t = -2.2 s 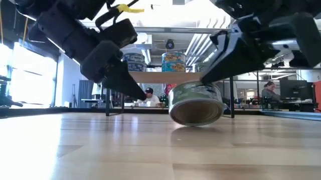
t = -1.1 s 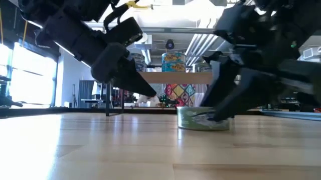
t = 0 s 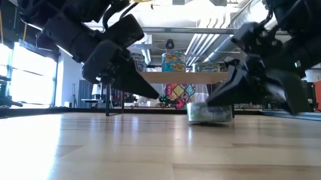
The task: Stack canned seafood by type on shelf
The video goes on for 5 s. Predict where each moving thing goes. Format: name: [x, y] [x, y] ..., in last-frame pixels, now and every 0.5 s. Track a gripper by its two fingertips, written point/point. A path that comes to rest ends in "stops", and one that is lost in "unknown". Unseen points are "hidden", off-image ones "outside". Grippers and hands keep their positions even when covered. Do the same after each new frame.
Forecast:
green tuna can: [210, 112] [206, 101] [202, 74] [208, 45] [208, 53] [207, 59] [209, 61] stops
robot's left gripper: [157, 98]/[157, 98] [163, 88]/[163, 88] [167, 80]/[167, 80] [166, 80]/[166, 80] [166, 80]/[166, 80] [166, 80]/[166, 80] [166, 80]/[166, 80] [166, 81]/[166, 81] [151, 83]/[151, 83] [138, 67]/[138, 67] [110, 63]/[110, 63]
robot's right gripper: [208, 106]/[208, 106] [205, 93]/[205, 93] [198, 62]/[198, 62] [210, 30]/[210, 30] [204, 39]/[204, 39] [205, 54]/[205, 54] [206, 56]/[206, 56] [209, 38]/[209, 40] [232, 56]/[229, 61] [253, 86]/[246, 87] [236, 68]/[234, 70]

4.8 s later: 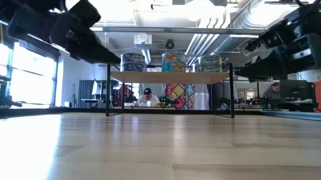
robot's left gripper: [122, 63]/[122, 63] [95, 59]/[95, 59] [90, 55]/[90, 55] [85, 47]/[85, 47] [85, 51]/[85, 51] [85, 52]/[85, 52] [85, 51]/[85, 51] [77, 35]/[77, 35] stops
robot's right gripper: [238, 74]/[235, 76] [234, 63]/[232, 64] [238, 59]/[236, 61] [241, 29]/[241, 29] [242, 41]/[242, 41] [247, 58]/[247, 58] [247, 60]/[247, 60] [257, 38]/[257, 38] [258, 43]/[258, 43] stops

